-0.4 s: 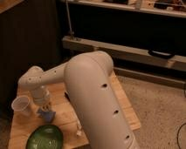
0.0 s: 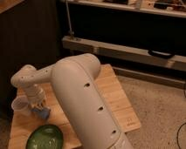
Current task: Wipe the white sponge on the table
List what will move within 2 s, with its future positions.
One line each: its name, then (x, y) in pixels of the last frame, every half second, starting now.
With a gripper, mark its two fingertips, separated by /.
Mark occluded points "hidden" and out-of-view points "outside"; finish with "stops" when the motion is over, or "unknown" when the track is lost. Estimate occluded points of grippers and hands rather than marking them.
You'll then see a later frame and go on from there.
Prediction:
blue-grey sponge cloth: (42, 113) (44, 109) (49, 106) (54, 111) (57, 114)
robot's right gripper: (40, 108)/(44, 105) (43, 105)/(46, 103) (49, 102)/(53, 100) (58, 104)/(62, 102) (53, 116)/(58, 113)

